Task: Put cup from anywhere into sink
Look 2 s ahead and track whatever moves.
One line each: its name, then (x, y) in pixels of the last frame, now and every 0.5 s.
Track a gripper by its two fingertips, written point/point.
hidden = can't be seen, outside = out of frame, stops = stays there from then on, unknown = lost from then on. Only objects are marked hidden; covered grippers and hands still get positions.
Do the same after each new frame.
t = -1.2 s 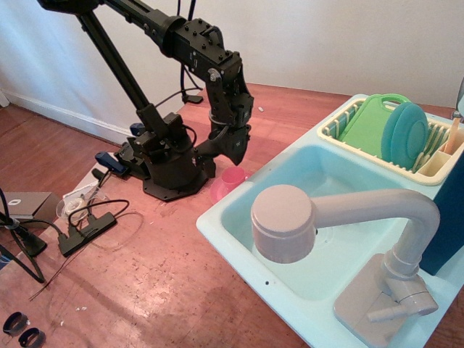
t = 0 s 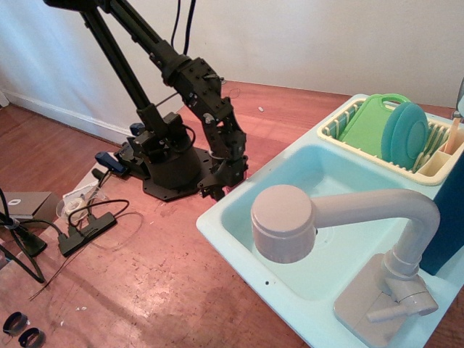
pink plastic cup: (234, 181) (222, 176) (234, 174) (280, 179) (327, 184)
pink plastic plate: (235, 188) (227, 191) (223, 193) stops
black robot gripper: (218, 200)/(231, 188) (211, 190)/(219, 182) (224, 186)/(229, 181) (268, 192)/(273, 186) (312, 198)/(318, 191)

